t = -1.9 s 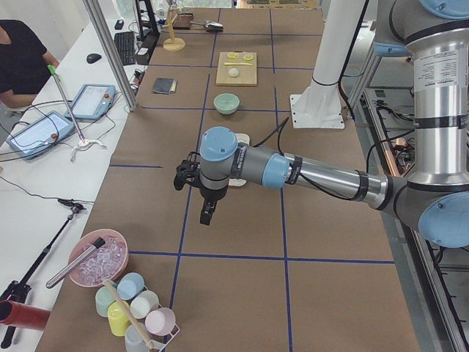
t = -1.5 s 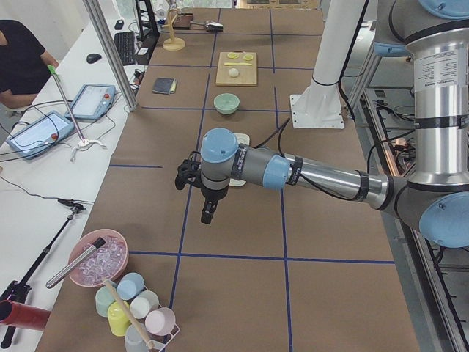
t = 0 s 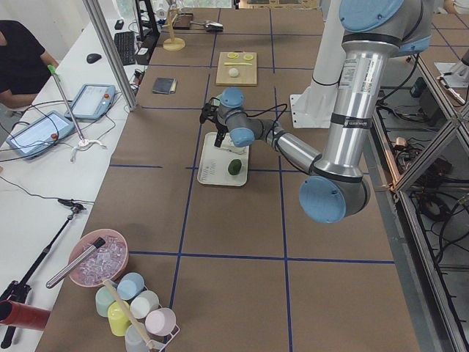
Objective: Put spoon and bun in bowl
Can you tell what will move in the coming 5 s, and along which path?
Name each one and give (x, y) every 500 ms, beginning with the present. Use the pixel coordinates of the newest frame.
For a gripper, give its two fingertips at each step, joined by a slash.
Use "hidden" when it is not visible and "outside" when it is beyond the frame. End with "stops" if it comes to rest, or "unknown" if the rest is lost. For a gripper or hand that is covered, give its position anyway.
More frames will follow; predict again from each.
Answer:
white spoon: (234, 150) (234, 150) (234, 150) (234, 149) (232, 139) (230, 130) (228, 113) (225, 95) (224, 97) (224, 99) hidden
robot's left gripper: (218, 146)/(224, 131) (218, 147)/(223, 135) (220, 151)/(224, 141) (221, 152)/(225, 143) (223, 150)/(225, 145) (223, 130)/(224, 128) (224, 98)/(225, 95) (222, 90)/(223, 88) (221, 96)/(227, 87) (218, 109)/(225, 97) (210, 126)/(221, 115)
robot's right gripper: (238, 10)/(236, 6) (239, 11)/(238, 7) (240, 11)/(238, 8) (240, 11)/(238, 9) (240, 11)/(238, 9) (239, 11)/(238, 9) (239, 11)/(238, 9) (239, 11)/(238, 9) (238, 12)/(237, 10) (232, 24)/(232, 20) (227, 53)/(229, 48)

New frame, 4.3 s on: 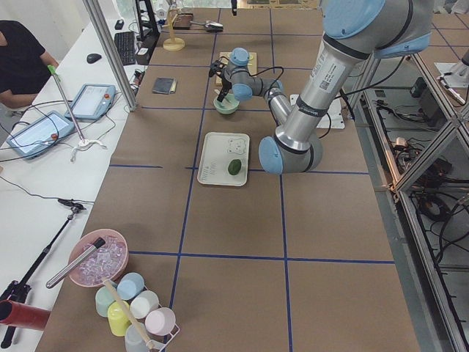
robot's left gripper: (220, 101)/(228, 89) (214, 118)/(223, 107) (208, 135)/(219, 123) (207, 137)/(218, 125) (207, 137)/(218, 125) (207, 137)/(218, 125) (207, 137)/(218, 125) (207, 138)/(218, 125) (207, 138)/(218, 126) (207, 144)/(218, 132) (199, 160)/(213, 148)
robot's right gripper: (236, 16)/(235, 13) (228, 38)/(229, 33) (230, 66)/(233, 60) (233, 75)/(235, 68) (234, 75)/(235, 71) (234, 75)/(235, 74) (226, 88)/(227, 87) (222, 96)/(224, 95) (223, 97)/(229, 93) (223, 73)/(230, 68) (226, 39)/(228, 33)

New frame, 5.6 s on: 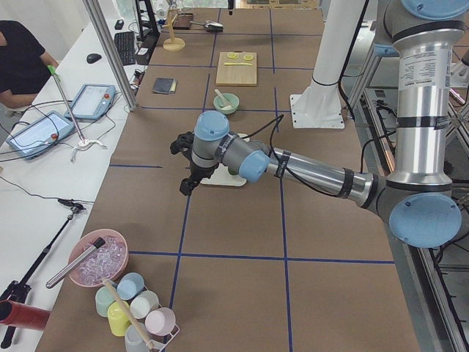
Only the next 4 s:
robot's left gripper: (189, 193)/(207, 178) (199, 220)/(214, 200) (206, 233)/(217, 209) (209, 237)/(219, 213) (207, 237)/(219, 213) (207, 240)/(219, 216) (210, 246)/(220, 221) stops
robot's right gripper: (231, 15)/(230, 10) (233, 4)/outside (234, 3)/outside (234, 6)/(233, 1) stops

